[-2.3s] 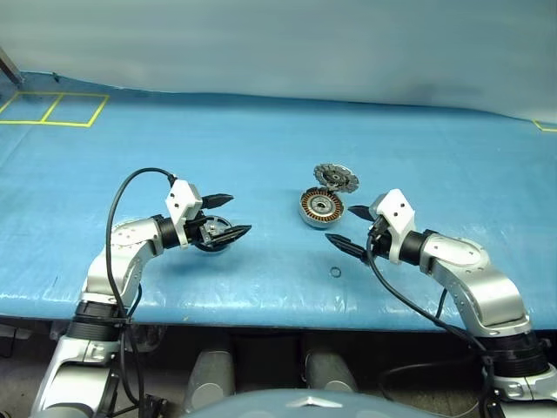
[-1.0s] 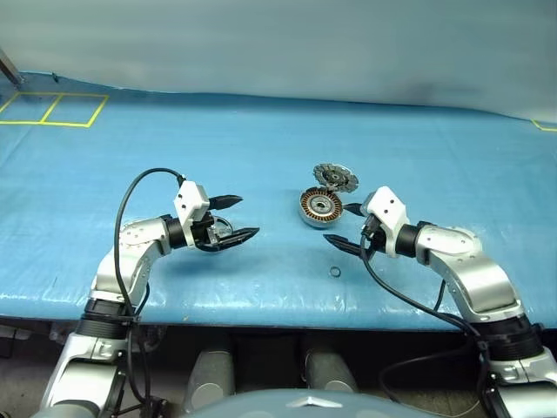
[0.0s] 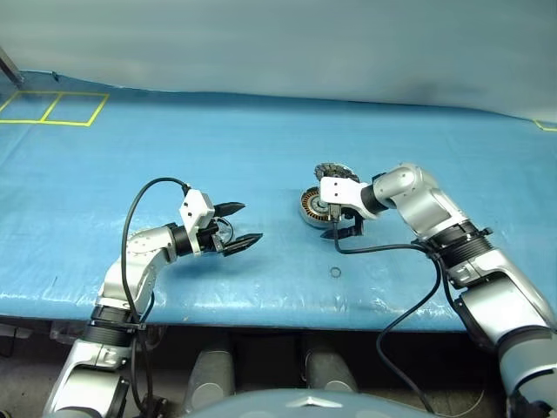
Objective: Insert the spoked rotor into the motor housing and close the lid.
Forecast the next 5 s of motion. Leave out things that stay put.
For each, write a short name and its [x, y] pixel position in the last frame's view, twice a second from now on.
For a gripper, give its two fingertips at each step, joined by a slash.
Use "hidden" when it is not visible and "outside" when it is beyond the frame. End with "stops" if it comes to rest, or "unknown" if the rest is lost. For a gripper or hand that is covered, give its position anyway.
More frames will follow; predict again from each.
motor housing with copper coils: [321, 208] [316, 210] [282, 218] [269, 222] stops
round silver motor lid: [336, 178] [333, 182] [300, 191] [280, 192] [272, 192] stops
small metal ring: [335, 272] [332, 270] [328, 270] [327, 270] [329, 271] [329, 271] [329, 271] [329, 269] [330, 266] [300, 245] [265, 220]
left gripper: [245, 205]/[263, 234] [230, 203]/[249, 230] [222, 202]/[242, 228] [222, 201]/[242, 228] [225, 202]/[245, 229] [235, 211]/[251, 241] [250, 227]/[263, 261] [253, 231]/[265, 266] [256, 235]/[266, 270] [243, 229]/[255, 261] [228, 219]/[244, 250]
right gripper: [324, 197]/[320, 236] [317, 197]/[312, 233] [284, 204]/[277, 241] [269, 205]/[263, 242] [268, 203]/[259, 239] [312, 220]/[293, 247] [327, 248]/[306, 272] [328, 253]/[314, 270] [329, 258]/[322, 268] [301, 239]/[296, 248] [265, 214]/[262, 223]

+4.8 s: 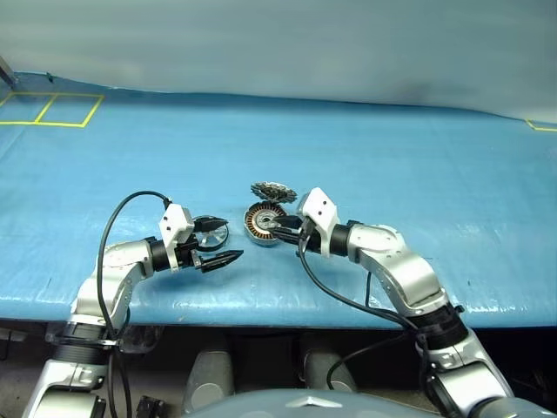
left gripper: [228, 221]/[244, 251] [227, 219]/[244, 249] [226, 219]/[243, 249] [225, 219]/[243, 249] [225, 220]/[243, 250] [225, 219]/[242, 250] [225, 219]/[242, 249] [225, 219]/[242, 249] [225, 219]/[242, 249] [221, 214]/[239, 243] [213, 205]/[233, 232]
right gripper: [272, 219]/[268, 229] [263, 213]/[260, 222] [264, 215]/[261, 223] [264, 215]/[261, 223] [264, 214]/[261, 222] [266, 212]/[260, 225] [268, 208]/[255, 228] [265, 212]/[259, 223] [264, 215]/[262, 219] [259, 214]/[257, 218] [254, 220]/[253, 224]

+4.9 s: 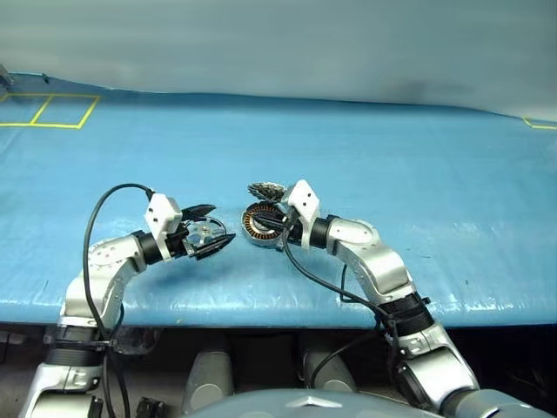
left gripper: [217, 206]/[236, 234] [199, 199]/[219, 225] [201, 191]/[207, 228] [198, 199]/[189, 235] [201, 208]/[191, 234] [201, 214]/[193, 233] [201, 221]/[196, 231] [201, 224]/[198, 229] [201, 222]/[197, 227] stops
right gripper: [253, 214]/[252, 218] [258, 244]/[257, 247] [253, 245]/[252, 248] [259, 251]/[258, 254] [265, 250]/[264, 253] [266, 250]/[265, 253] [268, 250]/[267, 253] stops

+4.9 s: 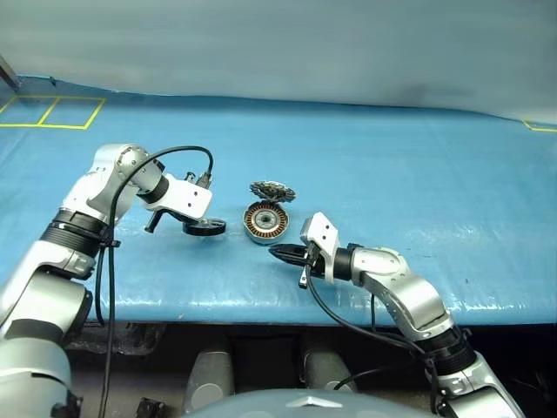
spoked rotor: [205, 227] [207, 224] [216, 214] [231, 209] [246, 204] [253, 200] [259, 203] [262, 207] [263, 209] [265, 211] [265, 216]
left gripper: [199, 220]/[196, 225] [201, 218]/[199, 222] [208, 210]/[207, 215] [225, 205]/[224, 210] [241, 200]/[240, 206] [248, 197]/[247, 202] [253, 198]/[252, 203] [256, 202]/[255, 207] [258, 201]/[255, 210] [257, 196]/[253, 209] [254, 188]/[253, 206]
right gripper: [269, 248]/[268, 252] [275, 240]/[275, 244] [278, 237]/[277, 241] [286, 234]/[285, 238] [294, 232]/[293, 234] [293, 229]/[293, 231] [293, 233]/[292, 236] stops

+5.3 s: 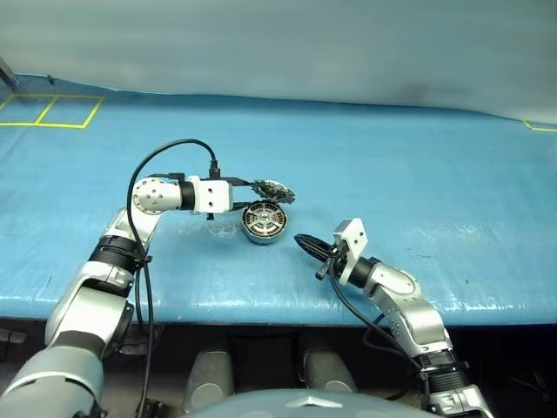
round silver motor lid: [272, 192] [272, 192] [271, 192] [270, 192] [270, 192] [267, 195] [261, 211] [260, 219] stops
left gripper: [252, 184]/[252, 204] [234, 193]/[241, 209] [232, 205]/[240, 219] [231, 208]/[240, 221] [230, 208]/[239, 221] [230, 212]/[238, 225] [226, 216]/[234, 229] stops
right gripper: [295, 235]/[294, 238] [296, 231]/[295, 234] [301, 227]/[301, 230] [297, 202]/[296, 205] [289, 172]/[288, 176] [272, 176]/[271, 179] [255, 207]/[254, 211] [250, 220]/[249, 223] [256, 208]/[247, 218] [265, 196]/[244, 216] [264, 201]/[245, 219]

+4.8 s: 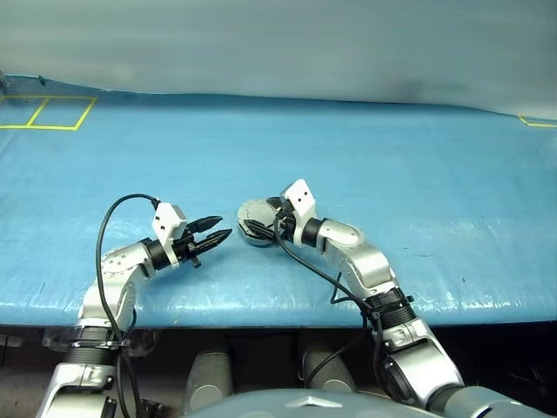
left gripper: [224, 218]/[232, 230] [223, 218]/[232, 230] [223, 218]/[231, 230] [222, 218]/[231, 230] [221, 219]/[231, 230] [229, 217]/[236, 225] [237, 215]/[240, 220] [241, 216]/[243, 219] stops
right gripper: [265, 200]/[244, 220] [263, 201]/[246, 219] [262, 202]/[245, 220] [260, 203]/[244, 223] [258, 203]/[240, 223] [259, 203]/[241, 223] [260, 203]/[243, 223] [270, 196]/[245, 219] [278, 221]/[281, 228] [267, 214]/[272, 223] [269, 214]/[273, 224]

